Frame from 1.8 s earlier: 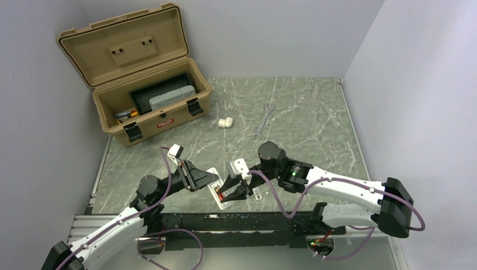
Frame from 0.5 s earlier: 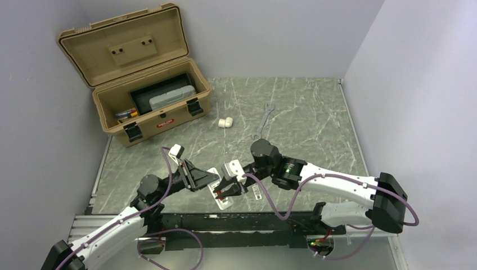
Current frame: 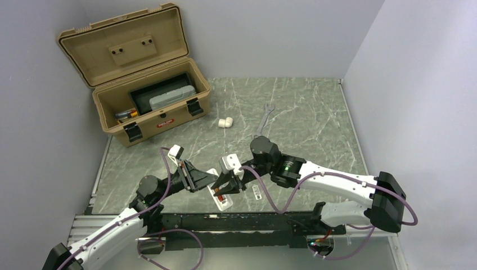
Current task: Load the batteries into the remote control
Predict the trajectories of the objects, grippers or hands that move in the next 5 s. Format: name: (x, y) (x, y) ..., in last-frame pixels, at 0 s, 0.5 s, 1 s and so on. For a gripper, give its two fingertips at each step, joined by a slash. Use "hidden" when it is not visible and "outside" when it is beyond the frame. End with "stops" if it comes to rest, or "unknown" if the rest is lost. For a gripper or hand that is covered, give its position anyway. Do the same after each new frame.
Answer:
robot's right gripper: (213, 195)/(211, 190) (222, 188)/(221, 173) (224, 183)/(232, 171) (221, 189)/(228, 182) (220, 191)/(226, 184) (221, 185)/(230, 175) (221, 194)/(229, 183) (220, 193)/(226, 185) (220, 193)/(223, 188) (220, 194)/(222, 190) (224, 182)/(231, 174)

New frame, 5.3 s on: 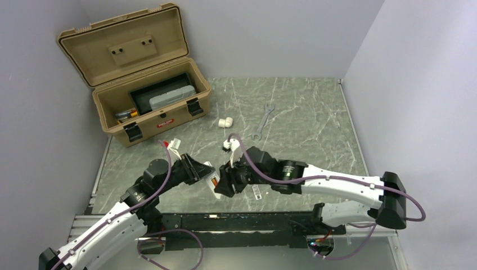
white remote control: (214, 180) (212, 181) (212, 181) (211, 181) (211, 183) (212, 186) (210, 189) (197, 181) (190, 179) stops
red-orange battery: (215, 183) (213, 185) hidden hidden hidden (213, 191) (212, 195) (200, 189) (194, 188) stops
robot's left gripper: (211, 169)/(213, 168) (210, 172)/(212, 170) (210, 171)/(212, 170) (210, 171)/(212, 170) (209, 173)/(212, 172) (208, 175)/(210, 174) (210, 177)/(211, 179) (199, 170)/(200, 173) (188, 165)/(189, 169) stops
robot's right gripper: (215, 189)/(222, 182) (211, 192)/(218, 185) (210, 190)/(217, 184) (209, 188)/(213, 184) (209, 189)/(213, 186) (208, 181)/(218, 172) (229, 169)/(240, 162) (226, 166)/(237, 161) (185, 168)/(195, 159) (175, 165)/(183, 157) (179, 162)/(183, 157)

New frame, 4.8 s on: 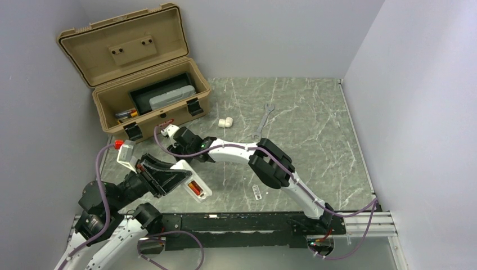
white remote control: (191, 180) (192, 180) (193, 180) (194, 180) (196, 179) (200, 179) (206, 178) (211, 176) (212, 174) stops
red-orange battery: (195, 188) (195, 188) (196, 187) (197, 187) (199, 186) (203, 185) (208, 183) (214, 181) (215, 178) stops
blue battery: hidden hidden hidden hidden hidden (236, 187) (237, 195) (228, 177) (218, 171) (216, 172) (213, 172)
robot's left gripper: (190, 166)/(191, 170) (191, 166)/(191, 169) (191, 166)/(192, 168) (191, 165)/(192, 168) (193, 166)/(194, 168) (197, 166)/(198, 167) (202, 165)/(204, 166) (211, 167)/(212, 167) (208, 162)/(209, 161) stops
robot's right gripper: (178, 162)/(183, 156) (179, 162)/(183, 157) (178, 161)/(180, 157) (185, 162)/(186, 161) (222, 170)/(224, 169) (239, 189)/(240, 187) (241, 205)/(240, 203) (235, 174)/(235, 172) (217, 177)/(218, 175) (215, 175)/(216, 174) (214, 175)/(215, 173)

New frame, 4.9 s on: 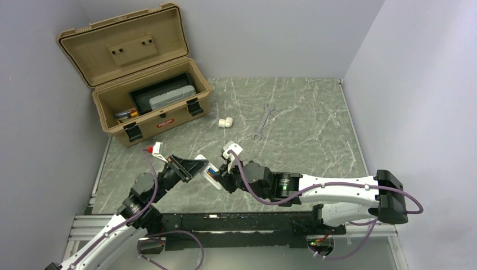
white remote control: (211, 172) (211, 172) (211, 172) (211, 172) (211, 173) (213, 176) (219, 183) (220, 187) (221, 192) stops
red-orange battery: (213, 177) (213, 177) (213, 177) (213, 177) (213, 177) (214, 180) (218, 189) (219, 193) (220, 197) stops
blue battery: (213, 172) (213, 173) (215, 173) (214, 173) (214, 174) (217, 178) (221, 187) (222, 191) (223, 195) stops
robot's left gripper: (206, 161)/(207, 160) (206, 161)/(207, 160) (206, 161)/(207, 160) (207, 161)/(207, 160) (207, 161)/(208, 160) (207, 162)/(208, 161) (217, 172)/(218, 172) (223, 179)/(223, 180) stops
robot's right gripper: (214, 175)/(215, 173) (213, 176)/(215, 173) (215, 175)/(216, 173) (214, 175)/(216, 172) (213, 176)/(216, 172) (216, 173)/(224, 163) (232, 198)/(232, 185) (231, 206)/(229, 196) (223, 204)/(222, 193) stops

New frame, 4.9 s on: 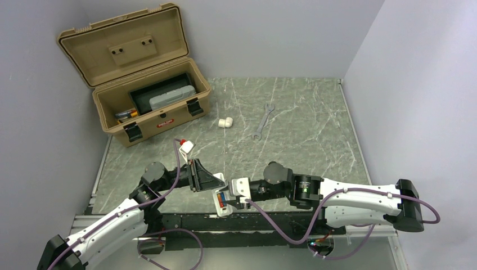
robot's right gripper: (220, 201)/(219, 192) (221, 202)/(219, 193) (221, 202)/(220, 194) (220, 203)/(220, 197) (221, 203)/(220, 199) (220, 204)/(219, 201) (219, 204)/(219, 201) (219, 204)/(218, 202) (219, 204)/(219, 202) (219, 203)/(219, 201) (220, 199)/(220, 196)

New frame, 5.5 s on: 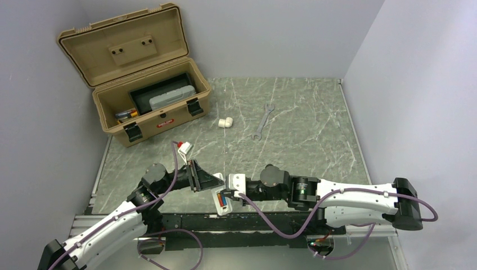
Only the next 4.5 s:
white remote control: (221, 194) (221, 194) (221, 194) (221, 194) (221, 194) (221, 193) (220, 192) (219, 189) (218, 187) (216, 183)
red-orange battery: (221, 200) (221, 200) (220, 200) (220, 200) (220, 199) (220, 198) hidden (220, 195) (218, 193) (215, 190)
blue battery: (224, 199) (224, 199) (223, 199) (223, 199) hidden hidden hidden (223, 194) (221, 192) (219, 189)
robot's left gripper: (222, 180)/(223, 180) (222, 180)/(223, 180) (222, 180)/(222, 180) (221, 180)/(222, 180) (221, 180)/(222, 180) (221, 179)/(222, 178) (222, 178)/(222, 178) (221, 175)/(221, 175) (220, 171)/(219, 171) (216, 167)/(216, 168)
robot's right gripper: (221, 196)/(221, 194) (220, 195)/(220, 194) (220, 195)/(220, 194) (220, 196)/(220, 195) (220, 196)/(220, 195) (220, 196)/(221, 192) (221, 199)/(223, 192) (226, 198)/(228, 190) (233, 202)/(236, 190) (238, 201)/(244, 183)

